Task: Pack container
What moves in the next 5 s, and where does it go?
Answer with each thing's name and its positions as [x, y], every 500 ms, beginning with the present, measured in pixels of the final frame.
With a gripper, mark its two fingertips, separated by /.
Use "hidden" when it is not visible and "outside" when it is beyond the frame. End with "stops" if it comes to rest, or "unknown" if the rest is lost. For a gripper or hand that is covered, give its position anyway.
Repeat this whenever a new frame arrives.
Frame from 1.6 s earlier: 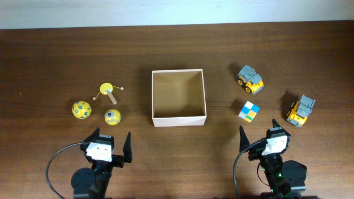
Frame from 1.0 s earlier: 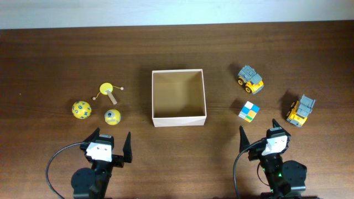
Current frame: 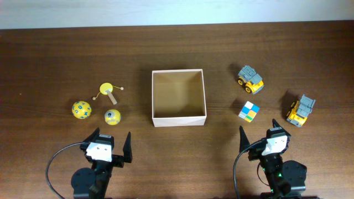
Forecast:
yellow and grey toy truck: [251, 80] [251, 80] [251, 80] [251, 80] [251, 80] [251, 80] [250, 80] [245, 77] [241, 74] stops
robot's right gripper: [242, 127]/[270, 121] [243, 124]/[271, 119] [260, 121]/[294, 117] [251, 90]/[282, 87] [244, 74]/[270, 64] [252, 75]/[276, 64] [243, 86]/[263, 76] [239, 85]/[259, 76] [241, 72]/[260, 60] [234, 78]/[251, 66] [230, 76]/[242, 68]

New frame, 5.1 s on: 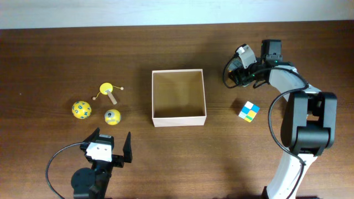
yellow and grey toy truck: [240, 72] [239, 73] [238, 74] [245, 77] [252, 79] [231, 79] [203, 79] [176, 80] [170, 84] [168, 88] [163, 90]
robot's right gripper: [230, 76]/[242, 69] [231, 73]/[241, 72] [233, 74]/[243, 74] [240, 77]/[250, 75] [246, 78]/[255, 76] [237, 57]/[247, 54] [187, 63]/[197, 59] [163, 77]/[172, 72] [164, 83]/[174, 79] [162, 84]/[171, 83] [154, 86]/[164, 85]

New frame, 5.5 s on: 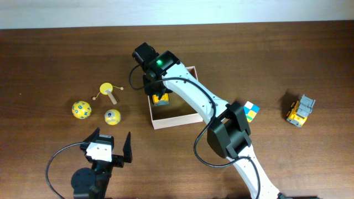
yellow and grey toy truck: [159, 92] [160, 97] [160, 97] [160, 97] [160, 97] [158, 97] [157, 98] [157, 98] [159, 97] [162, 98] [161, 101]
robot's right gripper: [152, 90]/[163, 89] [149, 89]/[165, 87] [161, 83]/[176, 80] [169, 86]/[182, 83] [172, 92]/[180, 90] [168, 91]/[176, 89] [163, 93]/[171, 90] [168, 95]/[177, 92] [182, 92]/[190, 90] [186, 93]/[195, 92] [180, 103]/[189, 102]

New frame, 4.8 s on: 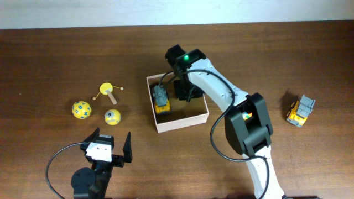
yellow and grey toy truck: [161, 100] [161, 102] [160, 104] [161, 103] [166, 97] [171, 93] stops
open white cardboard box: [178, 100] [177, 102] [177, 105] [178, 104] [183, 99] [187, 96] stops
robot's right gripper: [185, 99]/[193, 98] [176, 103]/[185, 101] [179, 90]/[187, 88] [180, 84]/[189, 83] [187, 80]/[196, 80] [193, 79]/[202, 80] [195, 81]/[203, 83] [195, 74]/[207, 75] [205, 53]/[234, 52] [270, 48]/[301, 56] [304, 86]/[333, 102]

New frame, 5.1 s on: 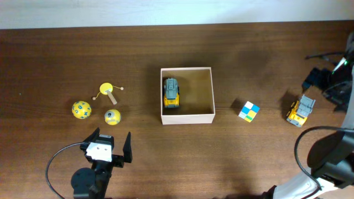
robot's right gripper: [303, 92]/[331, 108] [294, 94]/[317, 109] [295, 92]/[318, 106] [291, 101]/[313, 115] [290, 102]/[312, 115] [290, 101]/[311, 114] [290, 101]/[311, 113] [290, 104]/[308, 115] [292, 105]/[306, 114] [291, 105]/[303, 112] [290, 104]/[301, 112]

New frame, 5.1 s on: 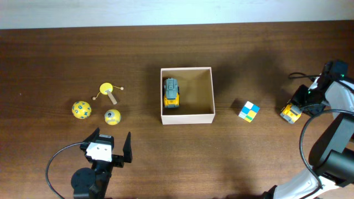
yellow and grey toy truck: [295, 108] [275, 85] [255, 63] [229, 57] [197, 94] stops
robot's right gripper: [292, 103]/[302, 109] [290, 99]/[300, 105] [277, 64]/[289, 67] [220, 48]/[232, 47] [196, 57]/[209, 56] [196, 60]/[208, 59] [182, 87]/[194, 85] [178, 84]/[193, 89] [179, 76]/[190, 92] [189, 78]/[196, 95] [198, 77]/[203, 94]

